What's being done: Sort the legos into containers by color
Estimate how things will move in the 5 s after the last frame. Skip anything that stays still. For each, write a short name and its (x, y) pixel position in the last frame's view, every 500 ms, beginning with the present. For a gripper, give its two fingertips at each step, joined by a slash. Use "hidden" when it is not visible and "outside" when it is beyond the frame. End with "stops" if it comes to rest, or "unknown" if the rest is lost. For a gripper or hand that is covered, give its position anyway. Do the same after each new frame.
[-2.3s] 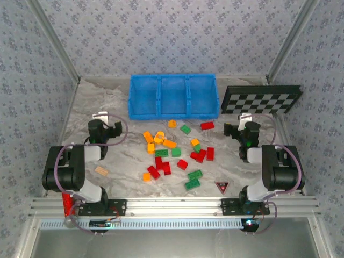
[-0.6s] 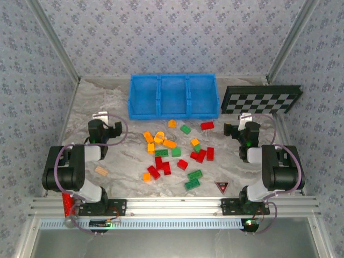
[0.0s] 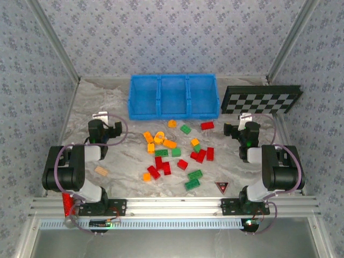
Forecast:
long red brick: (210, 154) (210, 154) (210, 154) (210, 154) (210, 154) (210, 154) (210, 154) (210, 154) (211, 152) (212, 151) (210, 140)
robot's left gripper: (99, 124)/(117, 123) (99, 124)/(117, 123) (99, 124)/(117, 123) (90, 90)/(111, 88) (102, 95)/(124, 97) (102, 108)/(124, 111) (104, 109)/(125, 113) stops
robot's right gripper: (229, 123)/(247, 124) (229, 123)/(247, 124) (228, 123)/(246, 124) (228, 123)/(247, 124) (226, 106)/(245, 108) (205, 141)/(222, 144) (209, 148)/(223, 152) (207, 156)/(219, 158) (206, 154)/(216, 155) (209, 154)/(215, 154) (210, 110)/(215, 110)

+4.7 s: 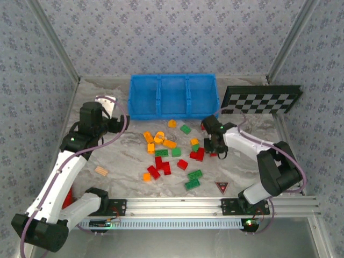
long red brick: (213, 150) (209, 134) (205, 118) (202, 105) stops
robot's right gripper: (210, 150)/(215, 150) (207, 96)/(212, 96) (201, 100)/(206, 99) (199, 100)/(207, 99) (203, 106)/(214, 105) (202, 124)/(218, 123) (200, 126)/(217, 125) (201, 127)/(213, 125) (203, 127)/(214, 125) (200, 101)/(211, 101) (198, 94)/(208, 94)

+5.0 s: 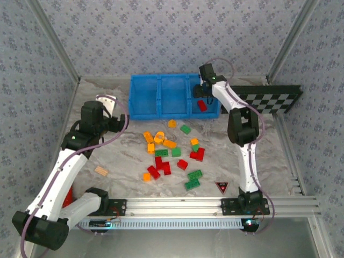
small orange brick: (194, 141) (194, 141) (194, 141) (194, 141) (194, 141) hidden hidden (176, 104) (177, 107) (178, 112) (178, 112)
robot's left gripper: (103, 111)/(125, 115) (104, 111)/(125, 116) (104, 111)/(125, 116) (103, 110)/(125, 115) (104, 111)/(126, 115) (104, 111)/(126, 116) (102, 116)/(124, 120) (120, 133)/(140, 135) (136, 139)/(151, 140) (144, 145)/(155, 146) (150, 147)/(155, 147)
robot's right gripper: (198, 94)/(208, 93) (196, 98)/(208, 97) (197, 95)/(209, 94) (196, 113)/(206, 112) (189, 141)/(201, 137) (191, 139)/(196, 137) (178, 102)/(183, 100) (172, 99)/(178, 97) (170, 102)/(177, 100) (171, 105)/(177, 103) (176, 106)/(184, 103)

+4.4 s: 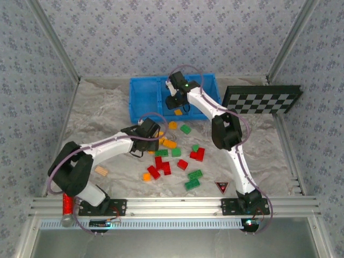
tall orange brick: (151, 149) hidden hidden hidden hidden hidden hidden (171, 103) (171, 103) hidden hidden
long green brick: (195, 175) (195, 175) (195, 175) (195, 175) (195, 175) (195, 175) (195, 175) (192, 171) (188, 149) hidden hidden
robot's left gripper: (142, 144)/(154, 145) (149, 147)/(155, 147) (155, 135)/(160, 136) (172, 105)/(177, 106) (178, 101)/(183, 103) (174, 103)/(182, 104) (173, 102)/(183, 104) (169, 93)/(180, 96) (150, 95)/(164, 98) (122, 122)/(137, 124) (126, 151)/(140, 153)
robot's right gripper: (170, 105)/(177, 103) (173, 102)/(180, 99) (195, 134)/(204, 131) (200, 158)/(210, 157) (200, 168)/(212, 173) (197, 170)/(208, 177) (193, 170)/(203, 177) (191, 169)/(197, 173) (186, 143)/(192, 145) (164, 105)/(169, 103) (139, 99)/(143, 96)

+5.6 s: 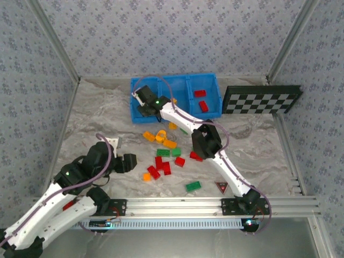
long green brick: (193, 187) (193, 187) (193, 187) hidden hidden hidden hidden hidden (153, 102) (154, 103) (155, 108)
robot's left gripper: (122, 158)/(135, 158) (127, 156)/(141, 157) (167, 155)/(179, 167) (192, 170)/(199, 186) (193, 177)/(199, 190) (193, 180)/(196, 185) (164, 112)/(170, 114) (146, 98)/(151, 98) (151, 98)/(156, 98) stops
robot's right gripper: (143, 109)/(149, 104) (141, 105)/(148, 99) (156, 93)/(168, 85) (198, 125)/(214, 119) (208, 143)/(223, 140) (214, 138)/(229, 138) (207, 139)/(219, 142) (199, 147)/(209, 149) (198, 152)/(207, 153) (196, 151)/(205, 152) (199, 151)/(205, 151)

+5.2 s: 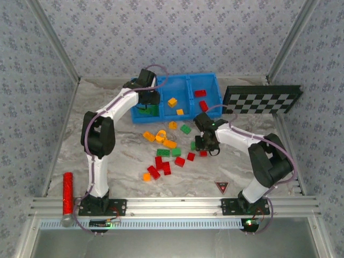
long red brick: (204, 106) (204, 106) (204, 106) (204, 106) hidden hidden hidden (200, 101) hidden hidden (201, 102)
long red brick: (203, 150) (204, 144) (208, 105) (204, 106) hidden hidden hidden (200, 108) (200, 108) hidden hidden
robot's left gripper: (150, 101)/(157, 101) (147, 104)/(155, 104) (145, 92)/(155, 92) (166, 117)/(176, 119) (181, 139)/(191, 142) (188, 143)/(198, 147) (189, 145)/(199, 148) (191, 144)/(196, 146) (183, 132)/(188, 133) (140, 97)/(146, 96) (140, 99)/(145, 98)
robot's right gripper: (200, 149)/(205, 149) (201, 141)/(206, 140) (206, 102)/(211, 102) (201, 101)/(206, 100) (200, 109)/(205, 109) (198, 110)/(203, 110) (196, 111)/(203, 111) (196, 108)/(205, 108) (195, 96)/(206, 96) (189, 124)/(200, 122) (184, 145)/(195, 142)

